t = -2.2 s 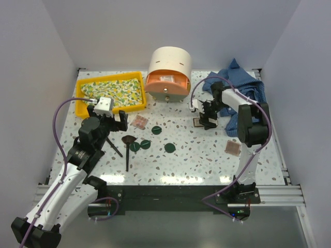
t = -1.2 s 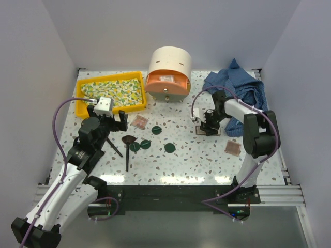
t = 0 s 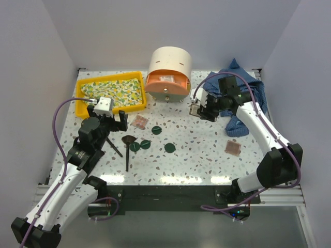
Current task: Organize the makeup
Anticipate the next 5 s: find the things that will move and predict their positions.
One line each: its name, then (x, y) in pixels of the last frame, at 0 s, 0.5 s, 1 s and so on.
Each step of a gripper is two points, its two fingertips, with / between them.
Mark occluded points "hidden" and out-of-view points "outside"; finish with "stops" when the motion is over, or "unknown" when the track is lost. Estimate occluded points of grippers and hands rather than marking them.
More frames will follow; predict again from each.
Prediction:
long rectangular eyeshadow palette: (203, 113) (196, 97) (184, 89) (178, 83) (175, 80) (172, 76) (168, 73) (168, 76) (169, 81) stops
robot's right gripper: (201, 117)/(202, 107) (193, 102)/(195, 91) (182, 94)/(185, 83) (176, 88)/(179, 77) (173, 85)/(176, 74) (169, 81)/(172, 71) (165, 77)/(168, 67) (163, 79)/(168, 65) (164, 78)/(170, 61) (173, 78)/(184, 60) (191, 104)/(202, 87)

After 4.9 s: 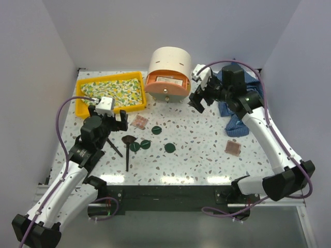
robot's left gripper: (107, 111)/(127, 114) (108, 111)/(127, 115) (109, 112)/(129, 115) (111, 112)/(130, 117) (113, 113)/(132, 118) (118, 116)/(136, 121) (128, 125)/(144, 126) (132, 120)/(147, 125) (133, 119)/(147, 127) (137, 117)/(147, 123) (135, 115)/(145, 121)
robot's right gripper: (189, 103)/(200, 85) (195, 126)/(204, 112) (199, 126)/(208, 113) stops

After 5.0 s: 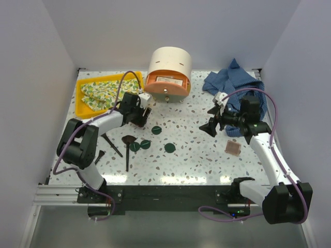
square multi-shade eyeshadow palette: (140, 120) (139, 115) (139, 108) (142, 92) (148, 81) (154, 74) (158, 72) (165, 72) (169, 72) stops
robot's left gripper: (135, 116)/(145, 122) (134, 109)/(145, 115) (133, 103)/(145, 109) (136, 88)/(148, 95) (143, 79)/(155, 85) (149, 70)/(160, 74) (153, 68)/(163, 71) (160, 67)/(171, 69) (164, 67)/(175, 69) (164, 69)/(176, 71) (166, 69)/(177, 70)

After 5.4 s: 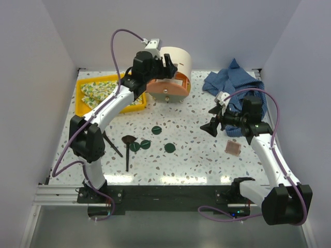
square multi-shade eyeshadow palette: (171, 71) (171, 77) stops
robot's left gripper: (164, 68)/(176, 68) (160, 69)/(177, 71) (149, 68)/(167, 72) (124, 105)/(142, 113) (121, 110)/(139, 118) stops
robot's right gripper: (200, 127)/(208, 112) (200, 127)/(208, 112) (201, 127)/(210, 112) (209, 129)/(217, 115) (222, 148)/(229, 132) (229, 155)/(236, 140) (233, 156)/(239, 141) (232, 153)/(238, 138) (231, 154)/(237, 140) (231, 153)/(236, 143) (227, 150)/(233, 139)

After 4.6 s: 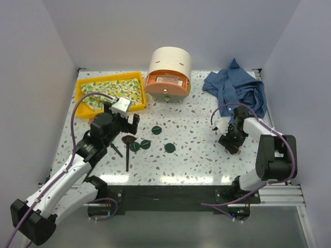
square brown powder compact: (233, 148) (227, 141) (212, 121) (199, 107) (188, 97) (177, 88) (169, 83) (162, 78) stops
robot's right gripper: (231, 152)/(236, 142) (226, 146)/(231, 136) (209, 125)/(213, 113) (195, 110)/(199, 96) (184, 100)/(187, 85) (173, 90)/(177, 75) (163, 86)/(168, 71) (156, 79)/(162, 65) (156, 77)/(163, 65) (161, 79)/(168, 67) (162, 79)/(170, 67)

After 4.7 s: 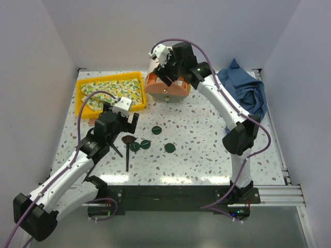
robot's left gripper: (116, 111)/(135, 118) (116, 111)/(135, 118) (116, 111)/(135, 118) (115, 111)/(133, 117) (109, 111)/(128, 115) (100, 115)/(119, 114) (94, 134)/(105, 125) (95, 132)/(103, 120) (94, 128)/(102, 115) (94, 126)/(102, 113) (94, 125)/(102, 112)
robot's right gripper: (162, 78)/(169, 66) (162, 80)/(171, 66) (162, 79)/(171, 66) (167, 81)/(177, 67) (182, 118)/(189, 103) (184, 129)/(188, 114) stops

